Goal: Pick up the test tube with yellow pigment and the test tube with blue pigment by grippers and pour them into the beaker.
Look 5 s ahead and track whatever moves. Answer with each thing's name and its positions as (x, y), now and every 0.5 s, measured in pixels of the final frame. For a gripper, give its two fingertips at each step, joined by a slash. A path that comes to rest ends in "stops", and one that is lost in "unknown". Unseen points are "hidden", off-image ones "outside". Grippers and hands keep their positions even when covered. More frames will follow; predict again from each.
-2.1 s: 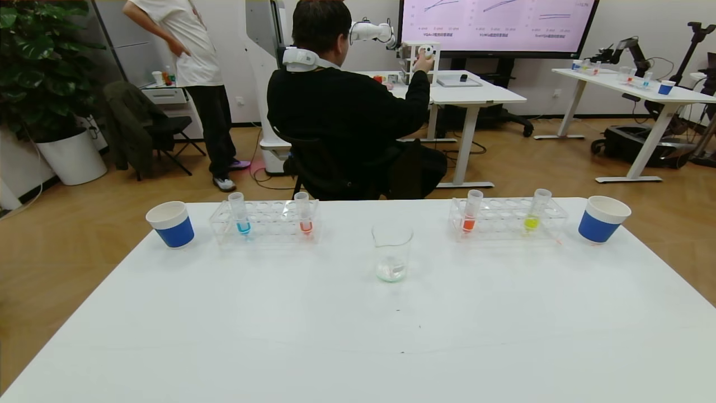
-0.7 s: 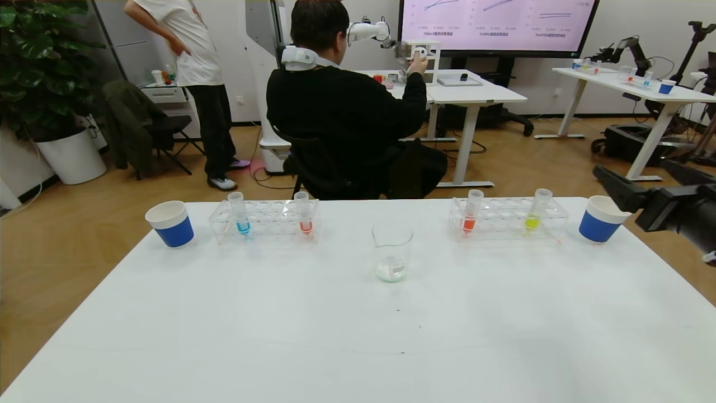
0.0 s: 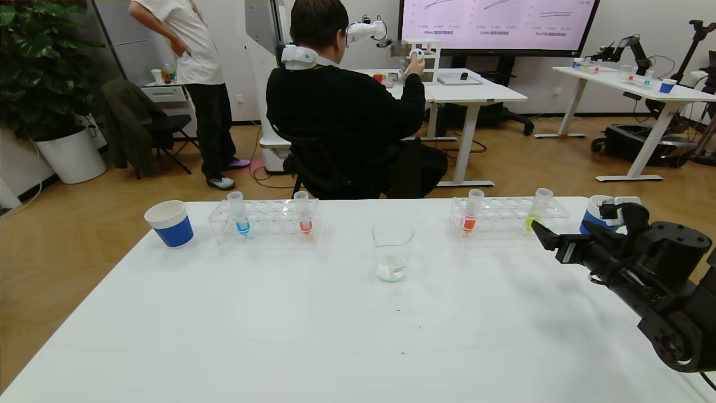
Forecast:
test tube with yellow pigment: (537, 212) (537, 212) (537, 212) (537, 212) (537, 211) (540, 204) (547, 189) (535, 173) (481, 162) (433, 161) (420, 175)
right gripper: (531, 222)/(583, 221) (526, 213)/(575, 213) (516, 198)/(560, 197) (512, 195)/(555, 193) (527, 193)/(545, 193) (529, 187)/(548, 188) (535, 172)/(554, 174) (521, 157)/(542, 157) (465, 147)/(486, 143) (414, 151)/(436, 144) (396, 173)/(415, 159)

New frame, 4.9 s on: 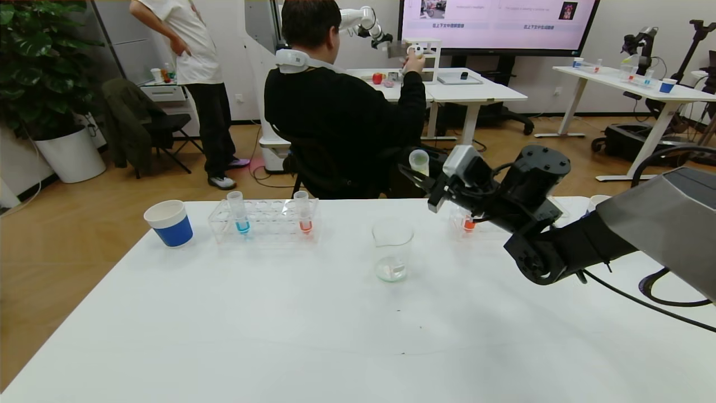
test tube with yellow pigment: (422, 171) (413, 185) (407, 190) (403, 189) (404, 191) (405, 192) (404, 191) (404, 189) (404, 193) (405, 184) (426, 149)
right gripper: (398, 167)/(421, 156) (390, 188)/(401, 169) (385, 197)/(391, 177) (381, 196)/(387, 178) (383, 198)/(388, 181) (386, 200)/(389, 184) (385, 199)/(387, 184) (385, 199)/(386, 184) (385, 204)/(386, 191) (385, 193)/(386, 177) (402, 149)/(415, 130)

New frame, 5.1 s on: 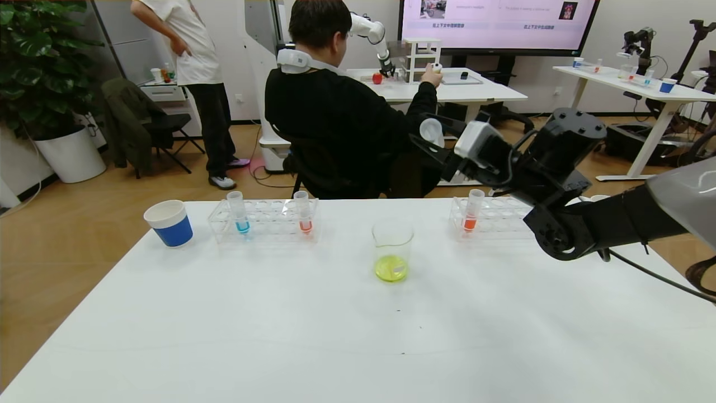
test tube with yellow pigment: (433, 139) (474, 162) (542, 178) (614, 165) (635, 169) (619, 186) (607, 199) (598, 208) stops
right gripper: (408, 135)/(424, 115) (453, 148)/(483, 143) (521, 159)/(554, 158) (595, 145)/(627, 144) (619, 150)/(648, 149) (605, 168)/(630, 167) (592, 175)/(622, 174) (580, 172)/(622, 171) (538, 151)/(585, 147) (540, 114)/(594, 106) outside

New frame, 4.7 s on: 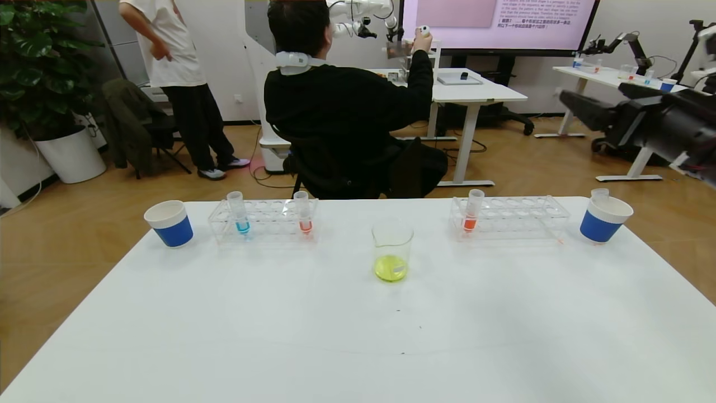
left gripper: outside outside outside outside outside outside outside outside outside (109, 164)/(182, 169) (188, 188)/(241, 191)

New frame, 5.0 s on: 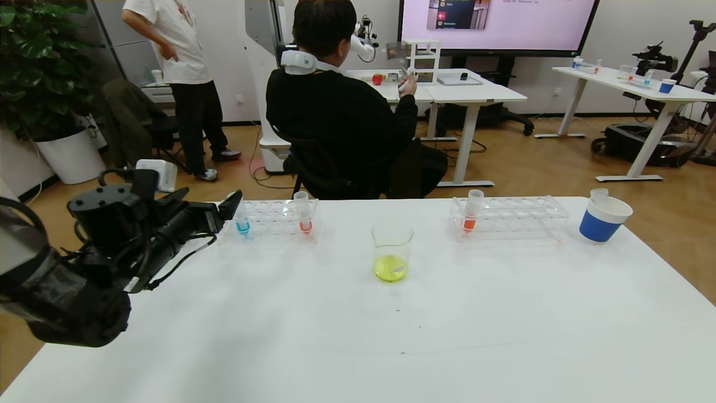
test tube with blue pigment: (239, 215) (239, 215) (239, 215) (239, 215) (239, 215) (239, 215) (249, 202) (268, 179) (288, 156) (326, 150) (378, 154)
left gripper: (188, 188)/(241, 191) (200, 194)/(249, 196) (211, 200)/(258, 200) (211, 199)/(256, 199) (211, 199)/(254, 198) (220, 198)/(249, 196) (238, 185)/(257, 183) (257, 161)/(278, 160) (276, 137)/(298, 136) (320, 131)/(342, 134) (380, 135)/(401, 146)

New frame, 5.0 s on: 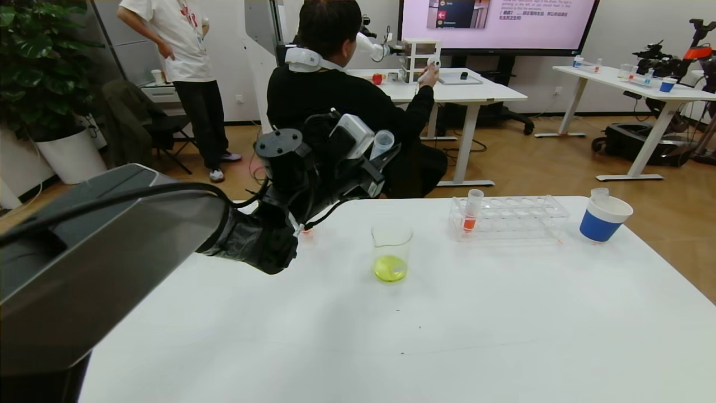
test tube with blue pigment: (378, 154) (379, 170) (380, 185) (380, 199) (378, 196) (376, 194) (375, 191) (374, 191) (374, 190) (365, 160) (338, 138)
left gripper: (380, 135)/(401, 146) (386, 155)/(401, 167) (393, 174)/(401, 188) (398, 191)/(400, 208) (396, 190)/(398, 206) (394, 189)/(395, 204) (393, 188)/(393, 203) (393, 189)/(392, 203) (393, 189)/(392, 203) (377, 143)/(383, 157) (339, 114)/(356, 121)

